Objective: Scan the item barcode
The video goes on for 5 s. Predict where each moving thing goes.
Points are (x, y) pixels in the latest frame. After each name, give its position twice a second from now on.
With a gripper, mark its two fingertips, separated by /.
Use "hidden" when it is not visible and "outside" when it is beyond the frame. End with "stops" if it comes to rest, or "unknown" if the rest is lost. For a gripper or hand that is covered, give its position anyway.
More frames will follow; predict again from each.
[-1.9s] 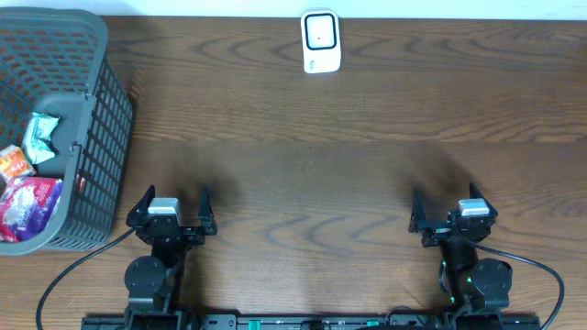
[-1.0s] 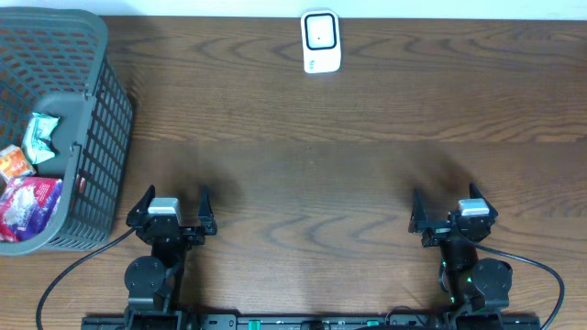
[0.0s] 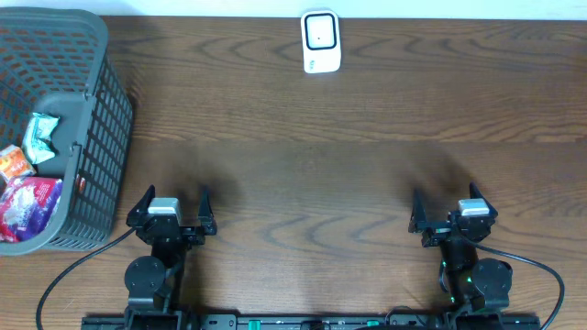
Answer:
red and purple packet: (28, 209) (28, 209) (28, 209) (28, 209) (28, 209) (28, 209) (28, 209) (28, 209) (28, 209) (28, 206) (13, 160)
robot's left gripper: (155, 186)/(204, 188) (156, 186)/(205, 188) (185, 176)/(220, 187) (168, 164)/(212, 189) (56, 79)/(114, 53) outside/(10, 78) outside/(31, 143) (27, 204)/(65, 173) (28, 202)/(65, 171) (51, 196)/(54, 194) (1, 153)/(5, 148)

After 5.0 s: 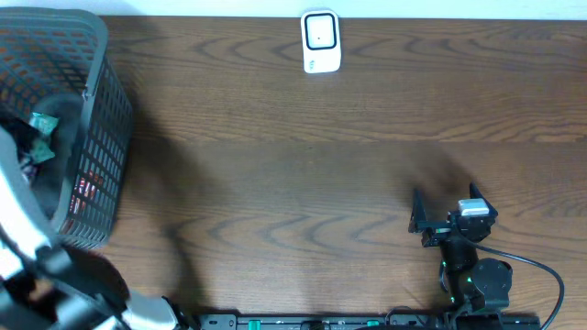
red and purple packet: (13, 160) (24, 64) (150, 23) (245, 65) (298, 117) (321, 131) (343, 146) (354, 152) (357, 152) stops
robot's left gripper: (1, 153)/(5, 148) (22, 45)/(25, 39) (164, 26)/(170, 25) (257, 81)/(263, 82) (313, 122)/(319, 123) (324, 126)/(330, 127) (345, 131)/(356, 133) (330, 109)/(361, 112) (159, 20)/(198, 8) (8, 107)/(42, 76) outside/(31, 139)

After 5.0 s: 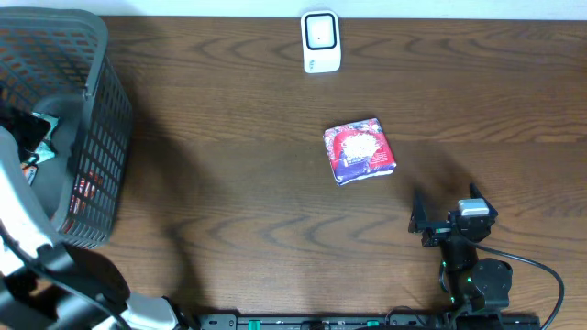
red-brown candy bar: (80, 199) (80, 199) (78, 198) (76, 196) hidden hidden hidden (55, 159) (109, 99) (163, 39) (241, 83)
robot's left gripper: outside/(31, 139) (11, 182)/(50, 150) (24, 194)/(69, 178) (49, 214)/(90, 202) (56, 208)/(92, 201) (56, 203)/(87, 197) (71, 196)/(73, 196) (57, 141)/(58, 141) (11, 51)/(13, 50) (152, 16)/(153, 16) (254, 82)/(256, 82)

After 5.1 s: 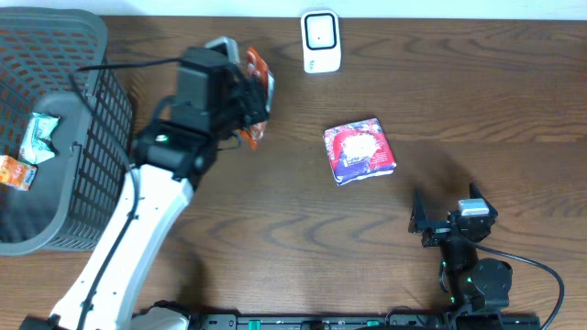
red-brown candy bar: (258, 97) (280, 119) (301, 140) (315, 153) stops
small orange packet: (16, 172) (16, 172) (16, 172) (16, 172) (16, 172) hidden hidden hidden hidden hidden (33, 179)
robot's left gripper: (262, 91)/(264, 90) (285, 120)/(286, 120) (299, 137)/(315, 121) (268, 93)/(304, 79) (63, 51)/(119, 27) outside/(8, 94) outside/(24, 134) outside/(51, 146) outside/(39, 155) outside/(36, 155) (4, 168)/(31, 163)

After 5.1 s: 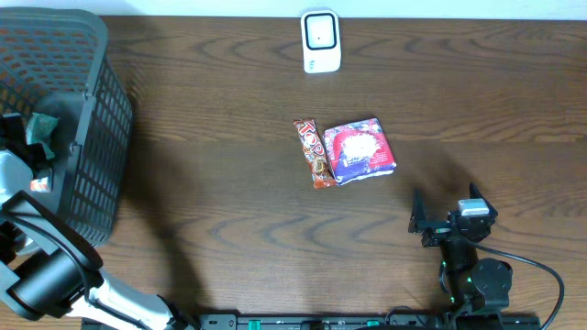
small orange packet: (33, 179) (33, 179) (33, 179) (33, 179) (33, 179) hidden hidden (86, 52) (217, 81) (273, 118) (295, 152)
robot's left gripper: (12, 167)/(30, 164) (16, 170)/(44, 164) (12, 173)/(43, 153) (19, 185)/(30, 153) (24, 199)/(32, 168) (25, 185)/(26, 180) outside (90, 53)/(93, 47) (238, 78)/(244, 76) (263, 115)/(269, 114) (276, 134)/(298, 133)

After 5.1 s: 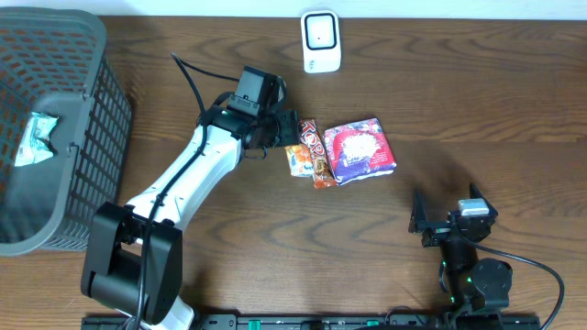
small orange packet: (299, 159) (288, 164) stops
robot's left gripper: (278, 129)/(301, 128) (263, 99)/(287, 98) (119, 48)/(151, 42) outside/(30, 68) outside/(6, 116) (6, 139)/(44, 141) (21, 125)/(58, 130) (27, 127)/(63, 131) (18, 132)/(53, 130) (24, 152)/(52, 148) (39, 150)/(42, 149)

